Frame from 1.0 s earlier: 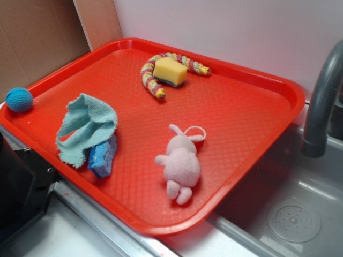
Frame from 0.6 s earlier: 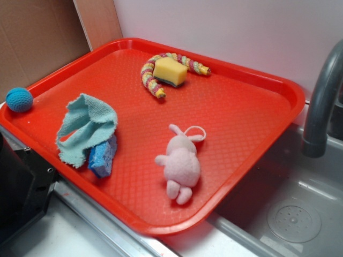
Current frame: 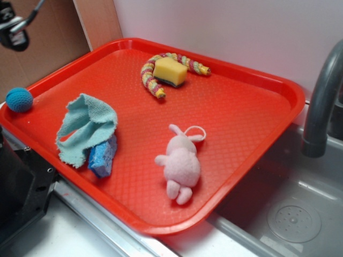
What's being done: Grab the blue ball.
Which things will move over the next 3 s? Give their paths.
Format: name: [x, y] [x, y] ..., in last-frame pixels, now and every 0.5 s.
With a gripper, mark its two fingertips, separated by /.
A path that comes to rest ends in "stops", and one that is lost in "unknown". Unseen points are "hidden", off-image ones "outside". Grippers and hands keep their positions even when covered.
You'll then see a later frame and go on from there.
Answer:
blue crocheted ball: [19, 100] [19, 100] [20, 100] [21, 100] [29, 84] [48, 44] [66, 4]
black robot gripper: [23, 48]/[9, 45] outside outside outside [18, 96]/[29, 75] [49, 53]/[44, 40] [79, 9]/[58, 4]

